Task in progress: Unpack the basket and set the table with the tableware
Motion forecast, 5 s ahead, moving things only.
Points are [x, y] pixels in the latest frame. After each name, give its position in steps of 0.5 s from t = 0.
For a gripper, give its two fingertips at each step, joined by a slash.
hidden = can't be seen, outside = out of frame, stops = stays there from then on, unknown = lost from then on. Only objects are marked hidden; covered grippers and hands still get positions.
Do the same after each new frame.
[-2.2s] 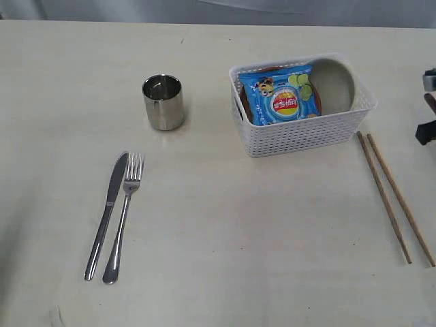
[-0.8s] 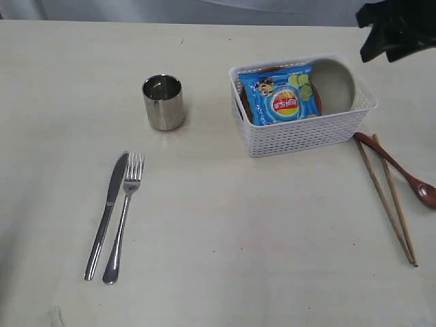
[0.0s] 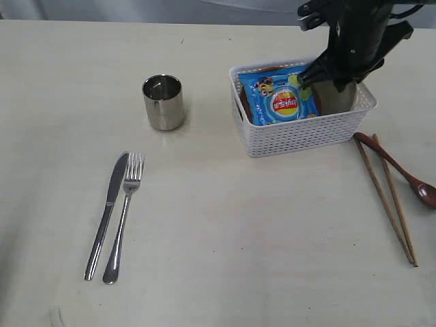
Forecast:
white bowl: [324, 90] [334, 90] [343, 84] [352, 51] [361, 32] [338, 46] [311, 102] [283, 168] [255, 235] stops
blue bag of chips: [281, 99] [286, 99] [289, 99] [290, 96] [297, 98] [300, 103] stops
round brown plate: [281, 100] [285, 100] [289, 100] [291, 100] [292, 104] stops
white plastic basket: [300, 106] [307, 107] [312, 109] stops
robot's right gripper: [337, 89]/[355, 81] [352, 83]/[355, 82] [367, 72]/[370, 70] [382, 33]/[385, 31] [411, 6]/[414, 4] [393, 25]/[397, 23] [303, 204]/[306, 203] [285, 223]/[290, 221] [292, 146]/[321, 134] [304, 97]/[339, 93] [298, 109]/[330, 105]

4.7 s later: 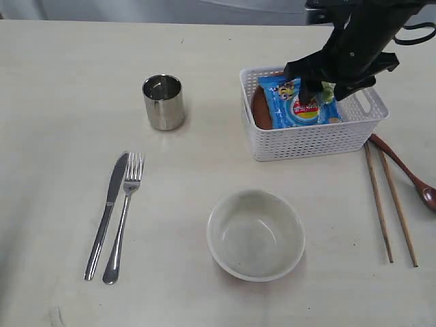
blue bag of chips: [301, 104] [304, 104] [303, 104] [301, 104] [301, 104] [307, 84] [304, 46] [216, 108] [140, 180] [152, 204] [154, 205]
robot's right gripper: [299, 102]/[334, 98] [307, 108]/[320, 106] [319, 91]/[324, 90] [313, 103]/[349, 98] [307, 112]/[333, 107] [326, 83]/[326, 83] [334, 33]/[334, 33] [219, 89]/[220, 89] [159, 169]/[160, 168] [165, 191]/[168, 189] [179, 145]/[209, 129]

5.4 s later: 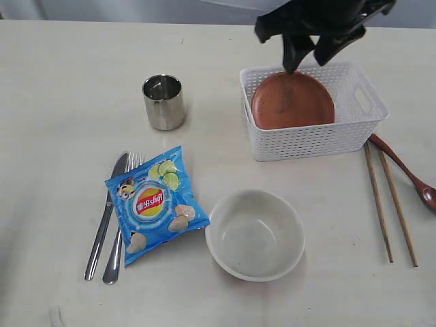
round brown plate: [292, 104] [292, 104] [292, 104] [292, 104] [292, 104] [290, 102] [290, 101] [286, 103] [279, 96] [294, 57] [310, 17]
white plastic basket: [312, 112] [312, 112] [312, 112] [312, 112] [312, 112] [312, 109] [311, 107] [308, 108] [299, 108] [301, 94] [303, 80]
robot's right gripper: [284, 70]/[316, 62] [311, 82]/[336, 80] [313, 104]/[333, 96] [309, 110]/[325, 99] [311, 113]/[321, 105] [321, 70]/[321, 70] [306, 89]/[325, 82] [298, 99]/[315, 92] [299, 101]/[304, 99] [336, 43]/[342, 41] outside

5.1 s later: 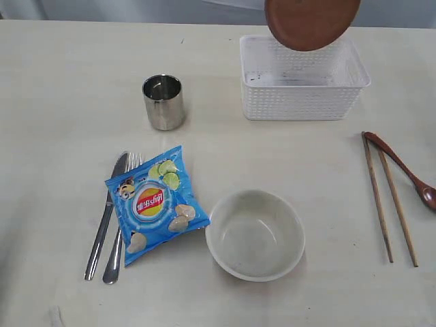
round brown plate: [313, 10] [294, 49] [275, 88] [257, 127] [246, 121] [241, 131] [237, 134] stops
white plastic basket: [303, 78] [303, 76] [303, 75] [303, 74] [301, 68] [301, 68] [301, 68] [301, 68] [293, 66] [257, 60] [232, 56]
robot's right gripper: outside [333, 24]/[340, 25] [310, 100]/[317, 103] [289, 119]/[295, 122] [278, 120]/[284, 122] [272, 124]/[291, 131] [328, 103]/[342, 103] outside [370, 79]/[370, 79] [305, 45]/[305, 45] [384, 93]/[392, 94]

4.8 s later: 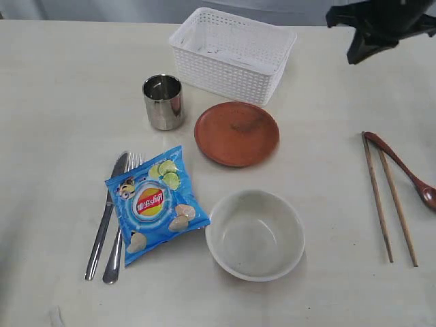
dark wooden spoon: [406, 173] [406, 173] [406, 173] [409, 173] [410, 152] [337, 147] [233, 192] [233, 222] stops
robot's right gripper: [350, 62]/[350, 62] [376, 146]/[404, 145] [396, 170]/[421, 157] [400, 174]/[416, 165] [411, 160]/[417, 156] [319, 94]/[325, 92] [206, 197]/[211, 191] [221, 215]/[224, 208] [230, 223]/[243, 195] [386, 149]/[421, 144] [395, 187]/[426, 189]

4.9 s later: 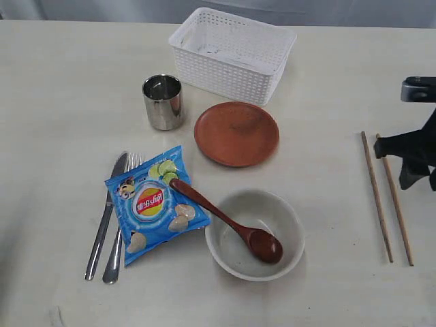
wooden chopstick: [395, 200] [395, 200] [348, 200] [301, 201] [261, 210] [238, 225] [231, 228] stops
robot's right gripper: [402, 186]/[434, 187] [383, 199]/[411, 200] [395, 198]/[399, 198] [391, 169]/[395, 169] [245, 206]/[249, 207] [235, 209]/[239, 210] [227, 218]/[231, 219] [215, 218]/[244, 222] [244, 191]/[275, 193] [362, 163]/[396, 167] [363, 181]/[394, 180]

